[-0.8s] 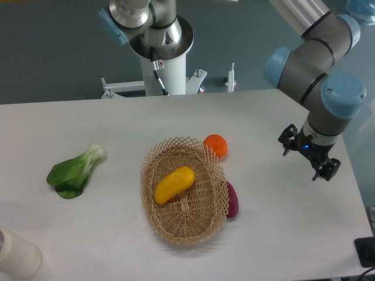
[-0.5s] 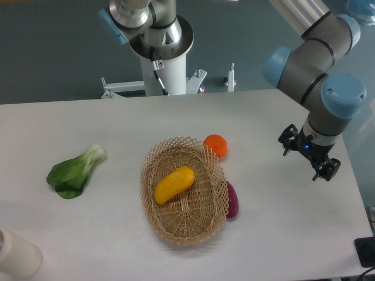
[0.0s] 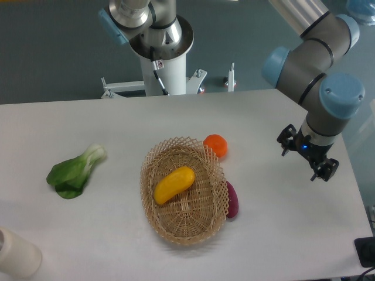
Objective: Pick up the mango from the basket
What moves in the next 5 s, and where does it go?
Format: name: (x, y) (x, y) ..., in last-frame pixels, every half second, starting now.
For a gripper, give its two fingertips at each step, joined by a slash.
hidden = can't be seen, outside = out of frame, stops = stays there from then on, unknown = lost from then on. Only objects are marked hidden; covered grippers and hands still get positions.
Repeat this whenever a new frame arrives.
yellow mango: (174, 185) (174, 185) (174, 185) (174, 185) (174, 185) (174, 185) (174, 185) (173, 184) (176, 183) (194, 183) (229, 176)
gripper: (313, 178)/(286, 155) (299, 183)/(272, 160) (262, 186)/(234, 165) (235, 190)/(209, 168) (198, 186)/(177, 162) (184, 189)/(163, 167) (182, 196)/(160, 174) (176, 193)/(156, 172) (173, 190)/(164, 181) (191, 190)/(181, 180) (232, 183)/(221, 173)

